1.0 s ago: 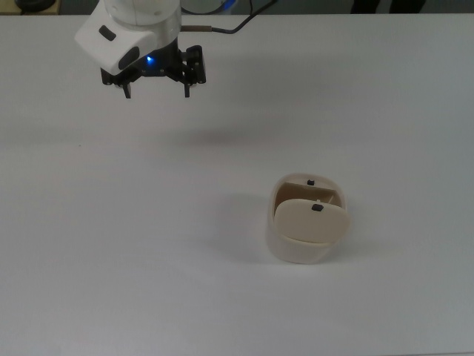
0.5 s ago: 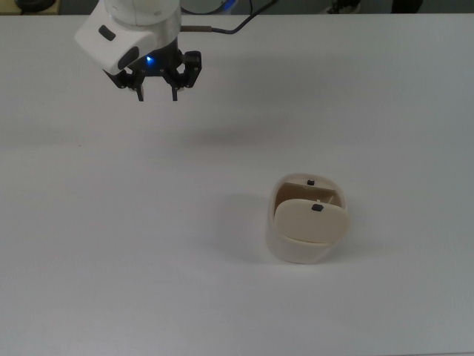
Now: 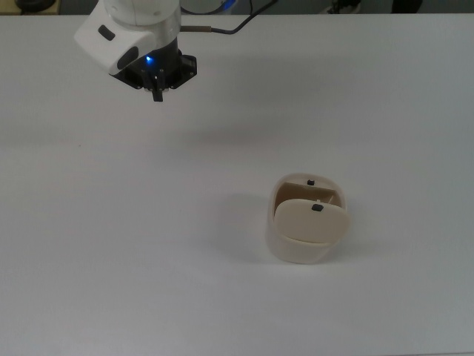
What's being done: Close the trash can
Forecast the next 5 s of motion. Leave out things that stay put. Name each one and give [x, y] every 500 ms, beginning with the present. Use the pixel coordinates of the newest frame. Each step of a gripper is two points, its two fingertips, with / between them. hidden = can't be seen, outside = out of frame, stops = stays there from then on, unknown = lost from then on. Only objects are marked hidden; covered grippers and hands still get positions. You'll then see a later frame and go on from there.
beige trash can lid: [312, 221] [312, 221] [312, 221] [312, 219] [311, 210] stops
gripper: [160, 97]/[162, 97] [190, 124]/[191, 124] [279, 192]/[279, 192] [327, 215]/[327, 214] [322, 199]/[322, 199] [305, 179]/[305, 179] [305, 179]/[305, 179] [304, 179]/[305, 179] [287, 164]/[287, 164] [193, 116]/[218, 118] [113, 112]/[167, 119]

